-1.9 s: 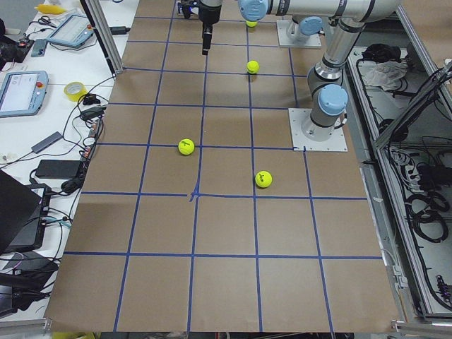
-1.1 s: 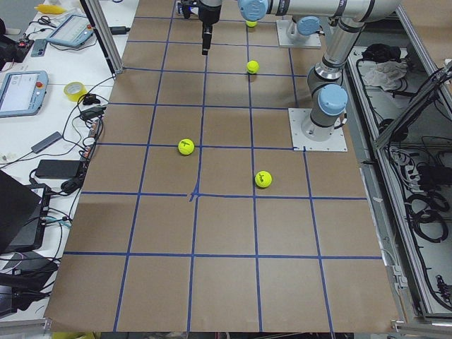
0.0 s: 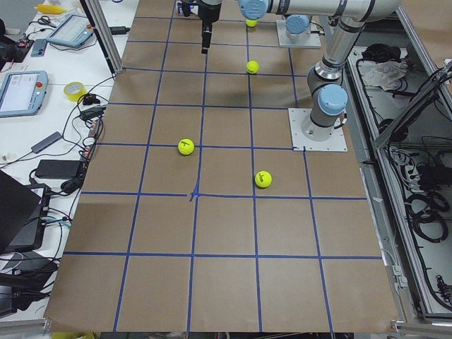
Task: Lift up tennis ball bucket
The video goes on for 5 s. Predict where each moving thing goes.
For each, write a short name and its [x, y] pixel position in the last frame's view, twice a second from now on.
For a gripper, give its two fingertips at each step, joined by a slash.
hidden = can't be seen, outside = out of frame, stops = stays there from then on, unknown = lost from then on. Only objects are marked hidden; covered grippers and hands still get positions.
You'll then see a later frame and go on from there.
clear tennis ball can with white label: [194, 8] [194, 8] [194, 8] [194, 8] [194, 8] [191, 1] [188, 4] [186, 16] [186, 29] [187, 42] [188, 56]
robot's right gripper: outside [175, 11]/[178, 4] [179, 14]/[182, 7] [182, 16]/[184, 8] [180, 15]/[181, 9] [177, 8]/[177, 2] [179, 14]/[175, 8] [184, 28]/[175, 23] [186, 45]/[175, 39] [190, 64]/[178, 60] [195, 74]/[182, 71]

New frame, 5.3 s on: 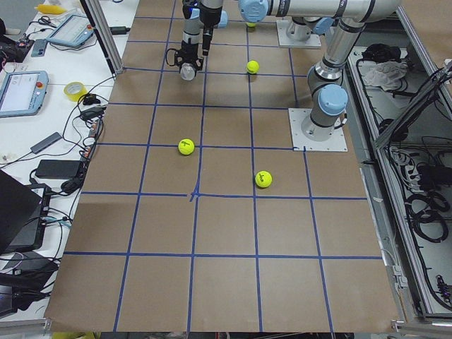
robot's left gripper: [205, 56]/[207, 41] [205, 56]/[207, 41] [205, 56]/[207, 41] [206, 57]/[208, 43] [208, 60]/[210, 45] [202, 70]/[204, 55] [190, 81]/[193, 64] [185, 88]/[186, 70] [189, 83]/[188, 66] stops
robot's right gripper: [195, 77]/[182, 74] [198, 80]/[182, 76] [196, 74]/[180, 70] [192, 46]/[178, 41] [200, 17]/[188, 11] [207, 1]/outside outside outside stops

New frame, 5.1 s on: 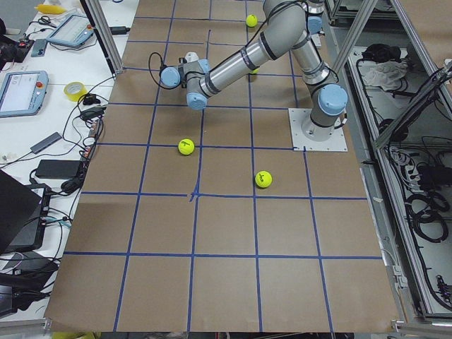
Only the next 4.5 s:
clear tennis ball can with white label: [189, 71] [185, 62] [180, 54] [179, 53] [180, 60] [182, 67] stops
robot's left gripper: [189, 78]/[188, 66] [186, 63]/[186, 62] [179, 44]/[179, 43] [176, 47]/[176, 45] [181, 53]/[181, 52] [185, 57]/[185, 56] [184, 54]/[187, 47] [191, 35]/[195, 23] [212, 32]/[215, 20] [212, 43]/[214, 30]

